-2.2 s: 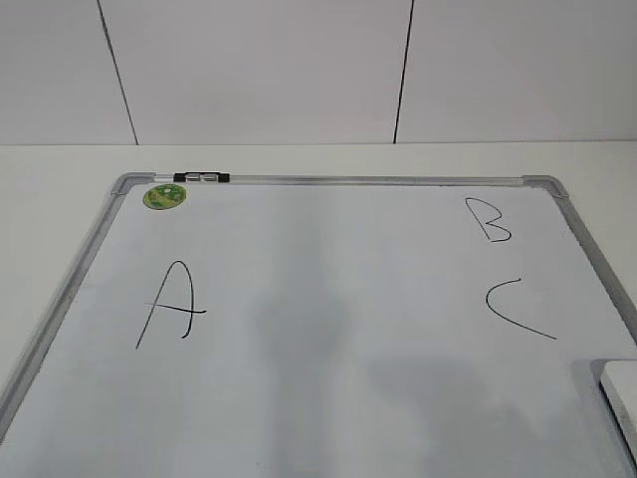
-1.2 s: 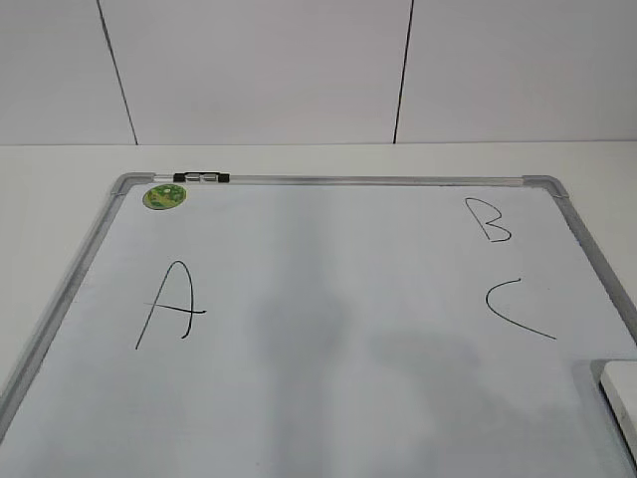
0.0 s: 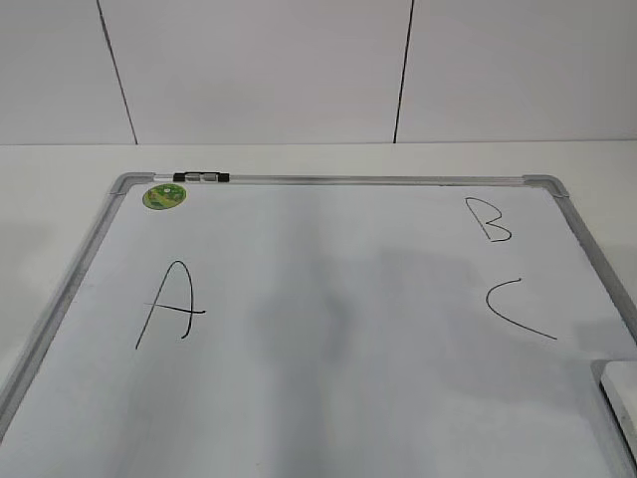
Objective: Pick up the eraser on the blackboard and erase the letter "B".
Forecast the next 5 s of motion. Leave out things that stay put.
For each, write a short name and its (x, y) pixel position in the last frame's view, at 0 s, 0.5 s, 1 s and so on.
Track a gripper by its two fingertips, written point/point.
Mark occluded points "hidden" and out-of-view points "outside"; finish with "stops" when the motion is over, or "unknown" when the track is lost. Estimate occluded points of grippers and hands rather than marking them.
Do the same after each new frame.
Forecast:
robot's left gripper: outside outside/(2, 235) (72, 240)/(93, 240) (100, 249)/(118, 249) (100, 263)/(118, 264) (104, 266)/(116, 267) (109, 268)/(112, 268) stops
robot's right gripper: outside outside outside outside outside outside outside outside outside outside (629, 431)/outside

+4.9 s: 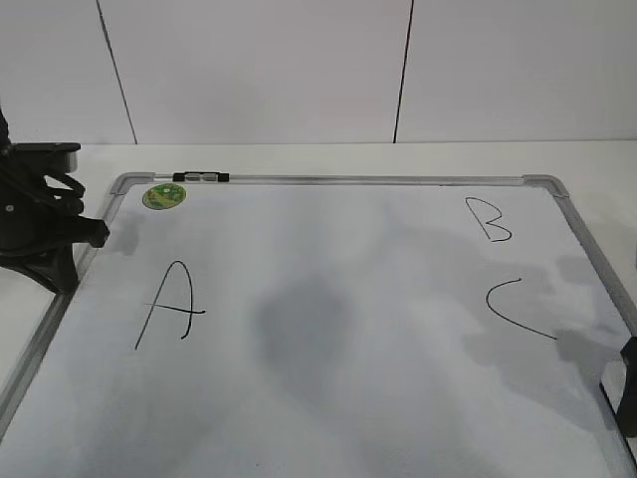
white eraser: (635, 426) (635, 426) (635, 415) (635, 379) (617, 283) (573, 217) (531, 217) (497, 219) (480, 221) (495, 219) (510, 218)
robot's right gripper: (632, 431)/outside (626, 436)/outside (630, 436)/outside (625, 410)/outside (599, 262)/outside (532, 194)/(580, 200) (493, 215)/(538, 219) (478, 212)/(521, 214) (407, 221)/(447, 217) (409, 221)/(450, 217) (474, 216)/(517, 216)

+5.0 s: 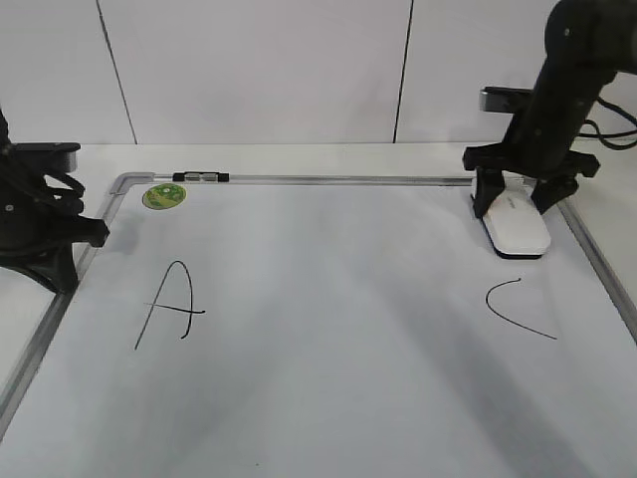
white eraser: (512, 218) (536, 219) (482, 231) (463, 235) (519, 225) (576, 210) (615, 192) (635, 274) (626, 283) (615, 289) (604, 294)
robot's right gripper: (480, 216)/(524, 217) (510, 216)/(555, 219) (429, 228)/(472, 225) (416, 232)/(458, 228) (502, 218)/(548, 221) (538, 207)/(586, 210) (580, 179)/(635, 182) (609, 261)/outside (587, 287)/outside (571, 278)/(626, 284) (566, 284)/(621, 289)

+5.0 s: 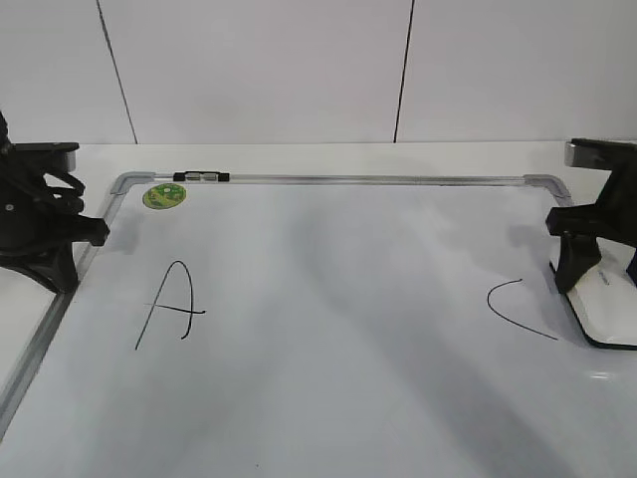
robot's left gripper: (113, 269)/(115, 269) (113, 269)/(115, 269) (113, 269)/(115, 269) (113, 269)/(115, 269) (109, 270)/(119, 271) (90, 243)/(114, 244) (30, 171)/(58, 173) outside outside stops
robot's right gripper: (566, 287)/(620, 292) (566, 289)/(620, 294) (565, 290)/(622, 295) (566, 251)/(627, 256) (556, 186)/(615, 196) (588, 121)/outside outside outside stops

